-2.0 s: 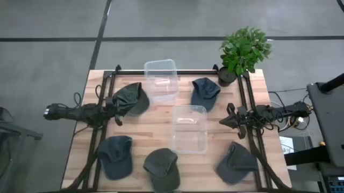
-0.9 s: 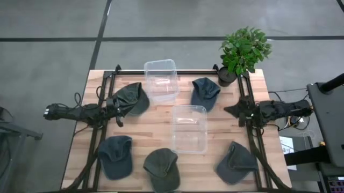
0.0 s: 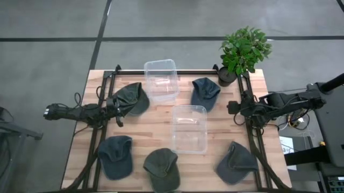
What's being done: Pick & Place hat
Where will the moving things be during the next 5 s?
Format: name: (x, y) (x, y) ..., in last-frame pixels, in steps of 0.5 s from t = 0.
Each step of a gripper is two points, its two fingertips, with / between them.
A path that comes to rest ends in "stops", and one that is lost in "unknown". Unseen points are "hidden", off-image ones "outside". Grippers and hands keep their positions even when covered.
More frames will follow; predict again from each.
navy blue baseball cap: (205, 94) (205, 94) (205, 94) (205, 94) (206, 94) (206, 91) (204, 82) (188, 80) (173, 82) (170, 82) (172, 78)
robot's left gripper: (135, 106)/(135, 107) (135, 106)/(135, 107) (135, 106)/(135, 107) (135, 106)/(135, 107) (135, 106)/(135, 107) (134, 106)/(135, 107) (134, 106)/(135, 107) (133, 105)/(133, 106) (136, 105)/(136, 106) (148, 108)/(148, 110) (155, 103)/(157, 108)
robot's right gripper: (226, 107)/(231, 107) (219, 104)/(224, 107) (215, 99)/(220, 102) (211, 97)/(216, 100) (212, 100)/(216, 102) (216, 96)/(216, 96) (215, 85)/(215, 85) (198, 85)/(198, 85) (187, 85)/(188, 85) (187, 85)/(187, 85) (188, 82)/(188, 82)

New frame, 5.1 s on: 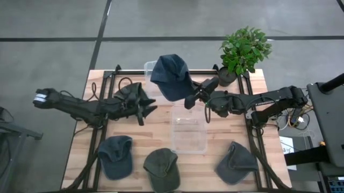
navy blue baseball cap: (173, 77) (173, 74) (172, 72) (167, 74) (161, 77) (160, 76) (148, 65) (151, 57) (159, 63) (162, 71) (161, 71)
robot's left gripper: (155, 100)/(157, 105) (157, 92)/(161, 97) (159, 89)/(163, 94) (158, 85)/(162, 89) (159, 84)/(162, 87) (161, 87)/(161, 87) (150, 76)/(150, 77) (150, 68)/(150, 68) (155, 71)/(155, 71) (155, 78)/(155, 78) (155, 78)/(156, 78)
robot's right gripper: (189, 81)/(189, 81) (189, 78)/(189, 78) (188, 78)/(188, 77) (188, 78)/(188, 78) (179, 83)/(179, 83) (179, 85)/(179, 85) (184, 92)/(188, 88) (190, 97)/(194, 92) (200, 97)/(203, 92) stops

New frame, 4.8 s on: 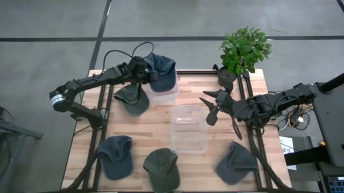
navy blue baseball cap: (161, 72) (162, 70) (164, 76) (164, 76) (163, 80) (163, 80) (163, 80) (162, 85) stops
robot's left gripper: (155, 78)/(156, 78) (156, 77)/(157, 77) (156, 76)/(158, 76) (155, 76)/(158, 76) (154, 81)/(157, 81) (153, 77)/(156, 76) (152, 74)/(155, 74) (159, 75)/(162, 75) (169, 91)/(172, 92) (167, 111)/(169, 114) (146, 127)/(149, 129)
robot's right gripper: (200, 98)/(203, 93) (200, 97)/(203, 93) (200, 97)/(203, 93) (200, 97)/(203, 93) (200, 97)/(203, 93) (200, 97)/(203, 93) (200, 97)/(203, 93) (200, 97)/(203, 93) (200, 99)/(202, 95) (204, 112)/(206, 108) (206, 121)/(208, 117)

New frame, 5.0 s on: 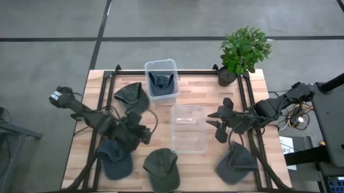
dark teal-blue baseball cap: (116, 157) (116, 157) (116, 157) (116, 157) (116, 157) (116, 157) (121, 152) (128, 145) (136, 138) (141, 133) (141, 133)
robot's left gripper: (146, 127)/(149, 129) (118, 146)/(122, 146) (121, 148)/(126, 148) (128, 156)/(133, 156) (130, 158)/(134, 157) (128, 159)/(132, 158) (130, 157)/(130, 157) (143, 143)/(143, 143) (151, 136)/(152, 136) (151, 135)/(153, 135) (151, 132)/(156, 131)

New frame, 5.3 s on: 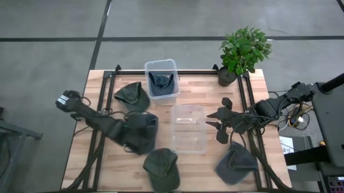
dark teal-blue baseball cap: (142, 133) (142, 133) (142, 133) (142, 133) (142, 133) (145, 133) (146, 129) (146, 124) (146, 119) (145, 92) (152, 65)
robot's left gripper: (143, 131)/(149, 131) (130, 140)/(135, 139) (123, 138)/(128, 138) (128, 138)/(133, 137) (133, 140)/(137, 139) (137, 141)/(141, 142) (138, 141)/(139, 141) (140, 140)/(140, 140) (135, 131)/(136, 131) (139, 105)/(139, 105) (145, 77)/(145, 77)
robot's right gripper: (206, 122)/(207, 117) (206, 123)/(207, 118) (206, 123)/(207, 118) (205, 123)/(206, 118) (205, 123)/(206, 118) (209, 119)/(209, 114) (220, 113)/(221, 109) (223, 114)/(223, 110) (228, 111)/(227, 107) stops

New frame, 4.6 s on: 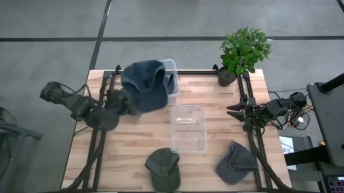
dark teal-blue baseball cap: (145, 86) (153, 60) (171, 63) (181, 75) (170, 87) (174, 62) (166, 63) (161, 67) (164, 77) stops
robot's left gripper: (140, 98)/(140, 98) (147, 73)/(147, 73) (159, 73)/(159, 73) (168, 80)/(168, 80) (166, 93)/(166, 93) (169, 73)/(169, 73) (163, 68)/(163, 68) (154, 75)/(154, 74) (157, 83)/(157, 83) stops

